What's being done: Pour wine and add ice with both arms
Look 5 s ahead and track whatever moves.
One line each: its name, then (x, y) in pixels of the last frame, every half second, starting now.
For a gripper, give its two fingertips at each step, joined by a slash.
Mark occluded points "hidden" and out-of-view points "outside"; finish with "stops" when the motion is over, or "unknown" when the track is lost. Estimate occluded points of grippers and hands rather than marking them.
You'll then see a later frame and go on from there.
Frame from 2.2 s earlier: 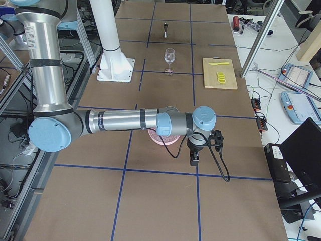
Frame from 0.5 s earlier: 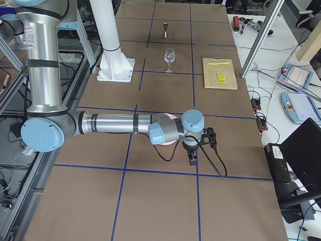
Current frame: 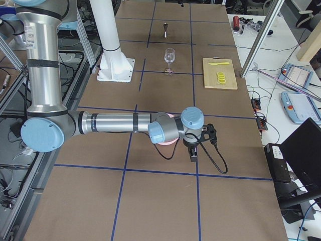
robot's left gripper: (184, 4)/(180, 9) (173, 15)/(169, 19) (168, 19)/(162, 22) (165, 22)/(158, 26) (163, 26)/(157, 30) (165, 27)/(161, 31) (166, 30)/(162, 34) (167, 29)/(164, 34) (167, 30)/(165, 33) stops
robot's right gripper: (189, 140)/(192, 156) (190, 136)/(194, 152) stops

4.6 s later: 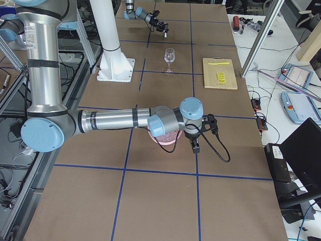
steel jigger: (166, 30) (165, 31) (165, 33) (165, 34) (166, 35) (167, 37) (168, 38) (168, 39) (169, 39) (170, 40) (171, 41)
robot's left gripper: (167, 31)/(166, 33) (167, 32)/(166, 33) (166, 32)/(166, 34) (165, 36)/(164, 37) (168, 38)/(167, 39) (170, 40)/(168, 41) (170, 40)/(169, 41) (171, 42)/(169, 44) (173, 43)/(171, 45) (174, 44)/(173, 47) (176, 44)/(174, 47)

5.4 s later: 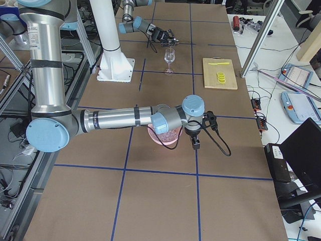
steel jigger: (173, 42) (174, 41) (175, 39) (175, 37) (175, 32) (174, 27) (173, 21) (171, 18) (170, 21) (169, 24) (169, 26)
robot's left gripper: (177, 43)/(176, 46) (178, 41)/(176, 44) (178, 41)/(177, 43) (179, 39)/(177, 41) (179, 36)/(178, 38) (177, 28)/(176, 30) (174, 19)/(173, 21) (173, 19)/(172, 21) (171, 23)/(170, 24) (170, 26)/(169, 28) (170, 30)/(169, 31)

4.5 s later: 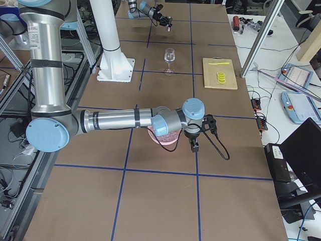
steel jigger: (169, 24) (169, 26) (168, 29) (168, 30) stops
robot's left gripper: (170, 26)/(169, 27) (170, 29)/(169, 31) (170, 31)/(169, 32) (169, 32)/(168, 33) (168, 33)/(167, 34) (168, 34)/(167, 35) (169, 33)/(166, 35) (168, 32)/(164, 36) (168, 32)/(164, 36) (166, 31)/(161, 36) (163, 25)/(157, 30)

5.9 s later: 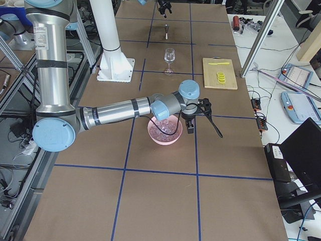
clear ice cube: (161, 132) (161, 132) (161, 132) (161, 132) (161, 132) (163, 127) (164, 121) (165, 115) (170, 77) (171, 57) (170, 53)
robot's left gripper: (170, 14)/(165, 18) (177, 9)/(173, 12) (176, 8)/(173, 10) (175, 7)/(173, 9) stops
robot's right gripper: (185, 116)/(188, 130) (177, 108)/(176, 122) (168, 117)/(164, 130) (168, 120)/(163, 131) (168, 122)/(163, 132) (168, 125)/(164, 133) (167, 128)/(165, 132) (169, 115)/(168, 118) (179, 73)/(177, 76) (173, 47)/(172, 49) (171, 44)/(170, 47)

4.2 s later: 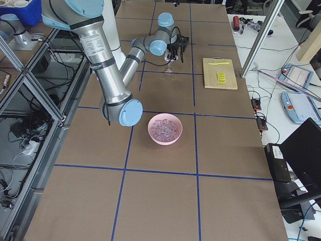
clear ice cube: (172, 59) (171, 55) (169, 51) (169, 51) (169, 54) (169, 58) stops
robot's left gripper: (177, 6)/(175, 8) (177, 6)/(175, 8) (177, 6)/(175, 8) (178, 6)/(176, 8) (179, 6)/(176, 10) (176, 8)/(172, 11) (174, 7)/(171, 9) outside outside outside outside
robot's right gripper: (175, 57)/(174, 60) (172, 44)/(171, 47) (172, 42)/(169, 48) (176, 49)/(171, 57) (187, 74)/(183, 85) (198, 109)/(199, 121) (201, 143)/(206, 159) (200, 152)/(204, 170) (200, 155)/(204, 173) (200, 155)/(204, 173) (201, 152)/(204, 170)

